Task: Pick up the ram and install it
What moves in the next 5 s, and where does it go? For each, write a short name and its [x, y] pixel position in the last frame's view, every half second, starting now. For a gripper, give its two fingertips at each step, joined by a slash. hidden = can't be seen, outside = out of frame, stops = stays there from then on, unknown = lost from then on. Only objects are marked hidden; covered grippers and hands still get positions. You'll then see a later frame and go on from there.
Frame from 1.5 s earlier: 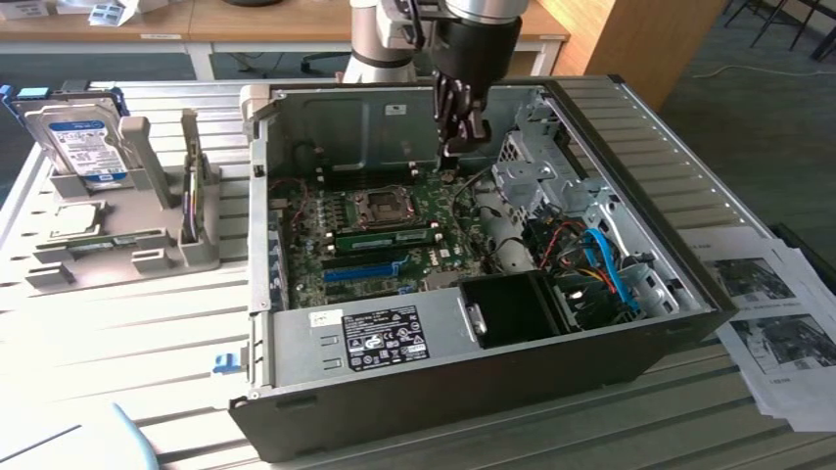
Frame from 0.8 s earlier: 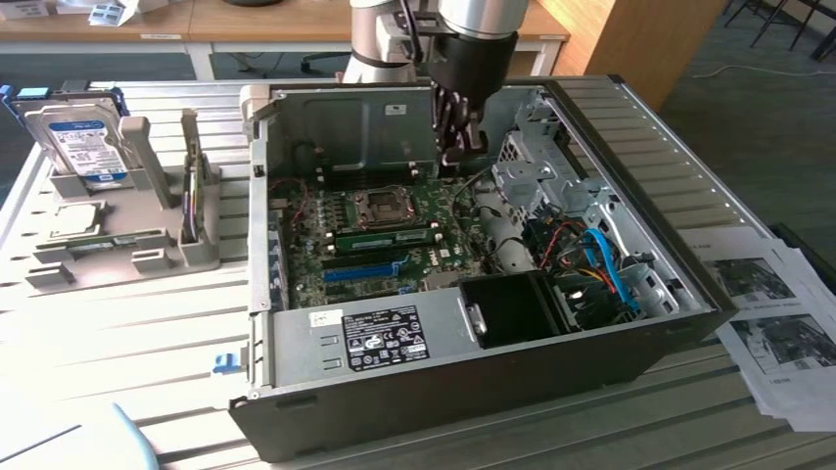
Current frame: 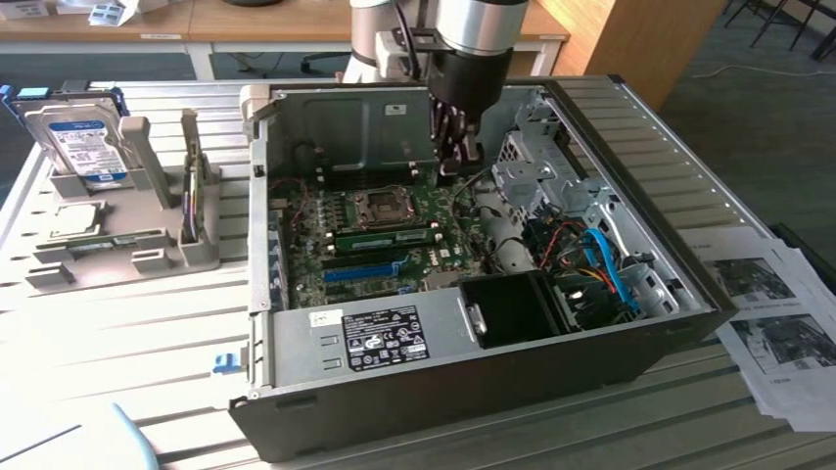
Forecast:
black robot gripper: [440, 185]/[438, 181] [439, 191]/[436, 187] [437, 196]/[435, 192] [436, 201]/[434, 198] [434, 206]/[433, 202] [433, 211]/[432, 207] [432, 215]/[431, 211] [433, 218]/[432, 214] stops

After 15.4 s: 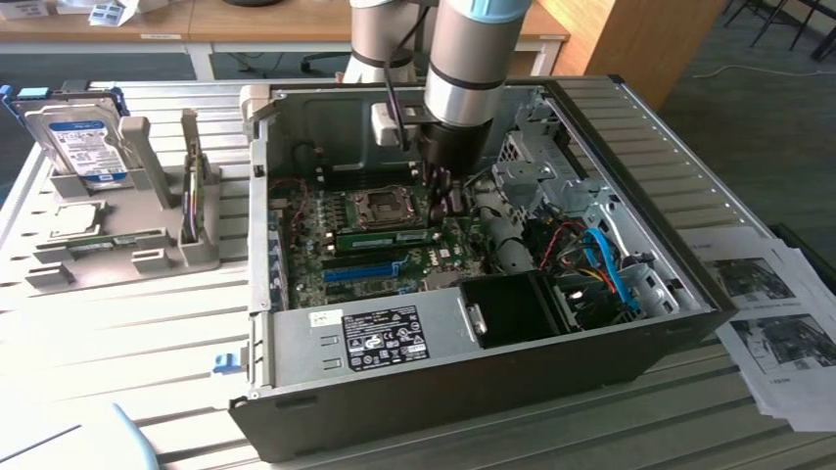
black robot gripper: [430, 227]/[428, 223] [431, 218]/[430, 214] [431, 216]/[430, 212] [426, 216]/[425, 212] [415, 217]/[414, 213] [404, 218]/[402, 214] [389, 220]/[388, 216] [377, 222]/[376, 218] [373, 223]/[372, 219] stops

